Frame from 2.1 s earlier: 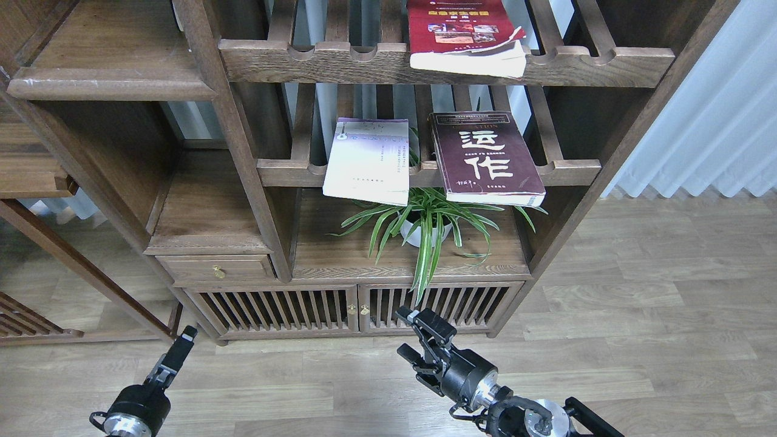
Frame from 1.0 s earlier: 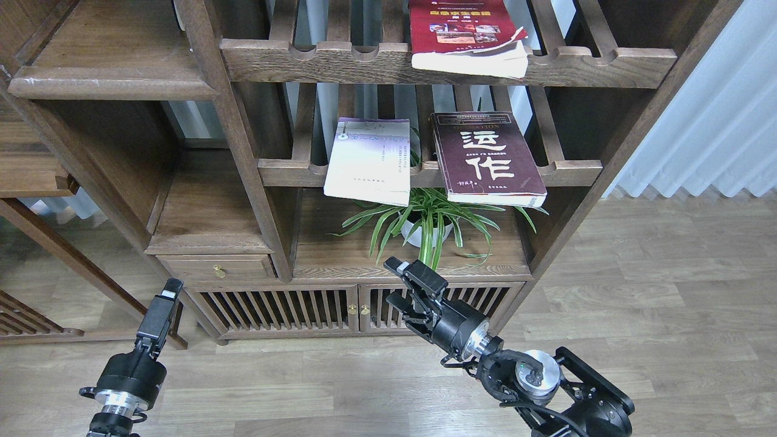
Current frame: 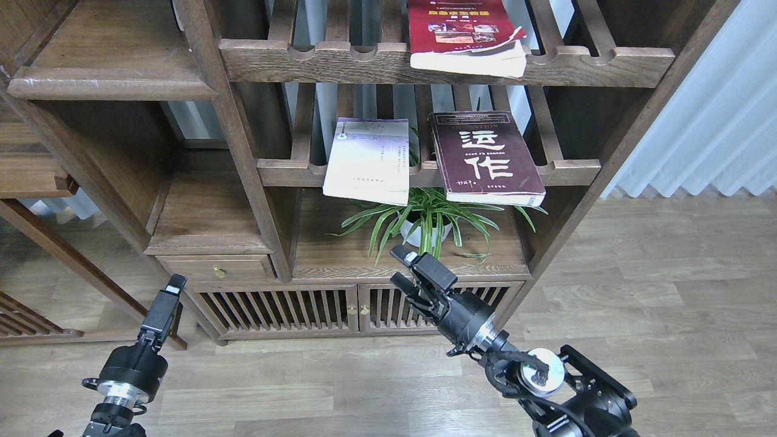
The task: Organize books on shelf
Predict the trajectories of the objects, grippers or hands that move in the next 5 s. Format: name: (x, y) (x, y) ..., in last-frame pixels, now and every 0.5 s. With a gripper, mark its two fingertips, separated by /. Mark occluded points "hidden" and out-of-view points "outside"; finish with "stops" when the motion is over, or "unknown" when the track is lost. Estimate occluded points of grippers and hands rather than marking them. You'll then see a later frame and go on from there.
maroon book with white characters: (487, 157) (487, 157) (486, 156) (482, 150) (479, 172) (475, 251) (377, 336) (353, 356) (331, 355) (275, 336) (216, 305)
robot's left gripper: (158, 274)/(211, 294) (152, 270)/(206, 289) (146, 266)/(202, 285) (151, 267)/(205, 287) (174, 274)/(227, 295) (217, 289)/(265, 314) (260, 317)/(304, 347) (298, 327)/(326, 343) (309, 330)/(312, 331) (228, 296)/(232, 298) (201, 283)/(204, 285)
robot's right gripper: (420, 234)/(385, 266) (490, 193)/(451, 207) (502, 178)/(499, 178) (494, 168)/(492, 169) (509, 209)/(507, 209) (489, 286)/(486, 286) (410, 352)/(407, 354) (382, 375)/(379, 377) (394, 372)/(363, 394) (407, 350)/(370, 382) (410, 348)/(374, 381)

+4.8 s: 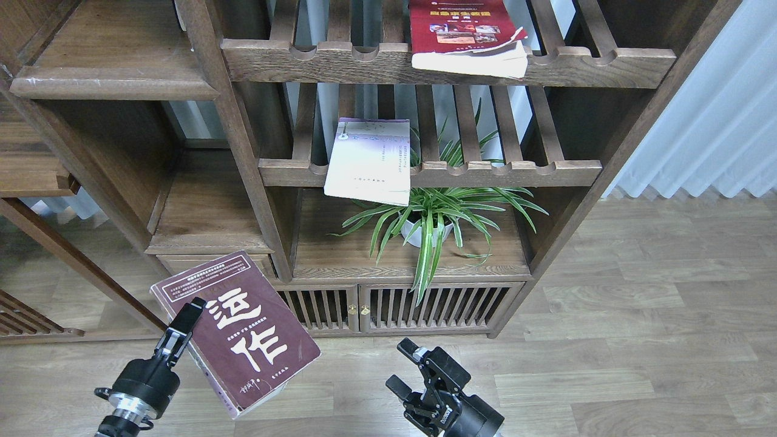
maroon book with white characters: (236, 331) (171, 246) (119, 126) (69, 10) (32, 2) (41, 0) (88, 0) hidden hidden hidden (120, 6)
robot's left gripper: (210, 295)/(214, 296) (150, 209)/(154, 212) (31, 70)/(37, 75) outside outside outside outside outside outside outside outside
robot's right gripper: (408, 349)/(372, 382) (414, 350)/(378, 383) (417, 351)/(381, 382) (424, 357)/(389, 388) (429, 359)/(393, 388) (430, 353)/(394, 382) (430, 353)/(394, 381) (448, 348)/(412, 378) (457, 340)/(421, 368) stops

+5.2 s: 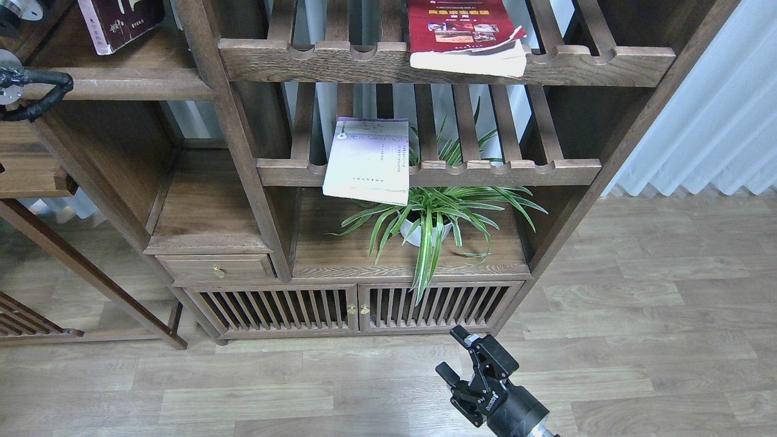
maroon book with white characters: (120, 6) (135, 13) (138, 19) stops
robot's left gripper: outside outside outside outside outside outside/(57, 10) (93, 41)/(173, 85) (128, 84)/(206, 120) (77, 85)/(165, 117) (40, 71)/(136, 102) (20, 65)/(120, 96)
robot's right gripper: (459, 340)/(423, 363) (473, 334)/(436, 355) (474, 334)/(437, 355) (474, 334)/(437, 355) (473, 316)/(436, 338) (480, 281)/(442, 304) (527, 181)/(483, 207) (519, 110)/(472, 145) (475, 69)/(429, 111) (471, 42)/(424, 77) (472, 36)/(444, 54)

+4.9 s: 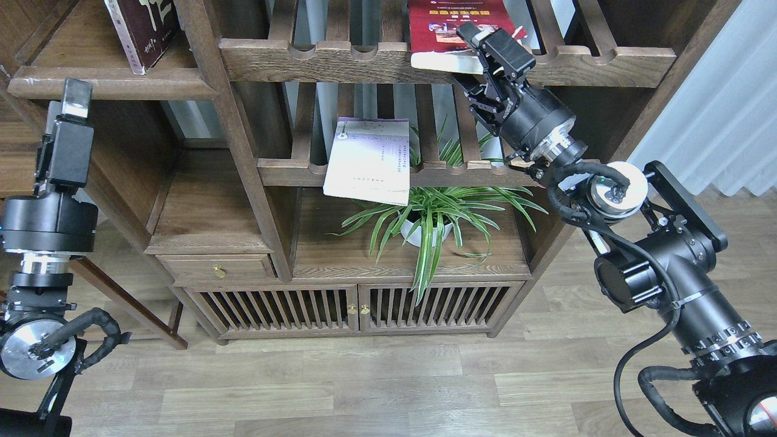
red book with photos: (463, 25) (469, 10) (492, 16) (541, 92) (530, 224) (471, 273) (449, 284) (419, 303) (403, 321) (391, 328) (379, 326)
robot's left gripper: (29, 67)/(127, 98) (9, 59)/(111, 90) (37, 58)/(140, 90) (115, 83)/(207, 117) (270, 183)/(336, 217) (309, 243)/(371, 269) (309, 263)/(367, 284) (312, 277)/(365, 297) (329, 285)/(370, 303) (355, 296)/(376, 307) (367, 299)/(370, 301)
robot's right gripper: (471, 41)/(437, 64) (461, 38)/(458, 40) (495, 65)/(492, 67) (561, 162)/(557, 164) (545, 260)/(541, 262) (491, 306)/(488, 309) (481, 298)/(477, 301) (451, 322)/(448, 325) (427, 353)/(423, 357) (420, 360)/(415, 366) (427, 357)/(402, 389)

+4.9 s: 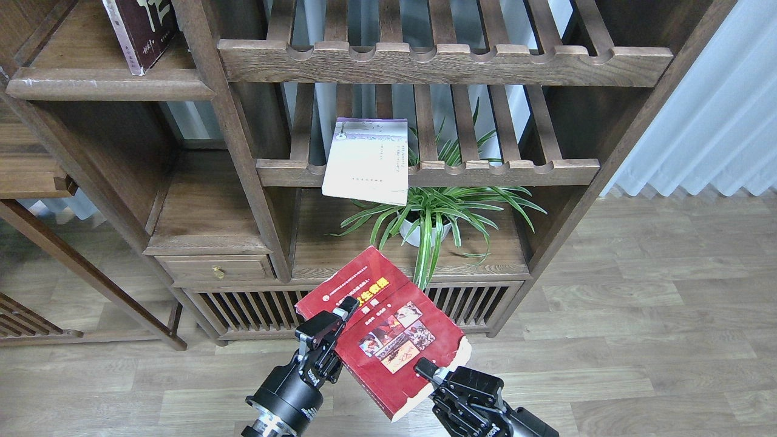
red book with photos: (384, 331) (346, 291) (309, 250) (157, 153) (48, 57) hidden hidden hidden hidden hidden hidden
robot's left gripper: (368, 300)/(371, 302) (357, 272)/(360, 275) (241, 190)/(244, 193) (123, 95)/(128, 99) outside outside outside outside outside outside outside
robot's right gripper: (419, 360)/(403, 381) (464, 314)/(430, 351) (473, 311)/(439, 346) (474, 311)/(440, 345) (476, 307)/(442, 341) (477, 307)/(442, 340) (477, 305)/(442, 338) (476, 306)/(442, 339) (476, 303)/(441, 335) (477, 298)/(441, 330) (484, 292)/(448, 322)

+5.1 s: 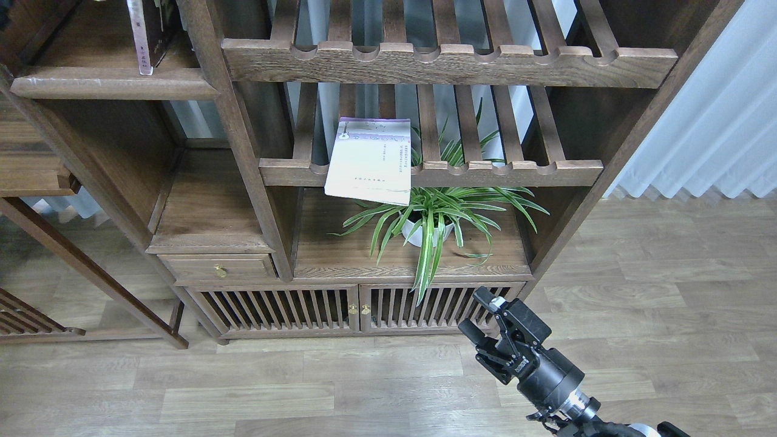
red book with photos: hidden (104, 15) (99, 16) (95, 16) (89, 17) stops
white and lavender book: (369, 160) (369, 160) (369, 160) (369, 160) (369, 160) (369, 160) (369, 160) (367, 159) (356, 165) (336, 206) (327, 284)
robot's left gripper: outside outside outside (96, 72)/(156, 128) (115, 207)/(164, 248) (105, 275)/(148, 314) (97, 274)/(141, 312) (77, 260)/(124, 298) (85, 264)/(136, 298) (157, 284)/(206, 313) (235, 281)/(281, 308)
robot's right gripper: (495, 283)/(457, 311) (514, 275)/(475, 300) (515, 270)/(475, 293) (515, 269)/(475, 291) (446, 224)/(407, 255) (404, 214)/(371, 249) (415, 181)/(382, 210) (401, 186)/(396, 190) (387, 181)/(386, 182) (369, 233)/(367, 234) (359, 306)/(358, 307)

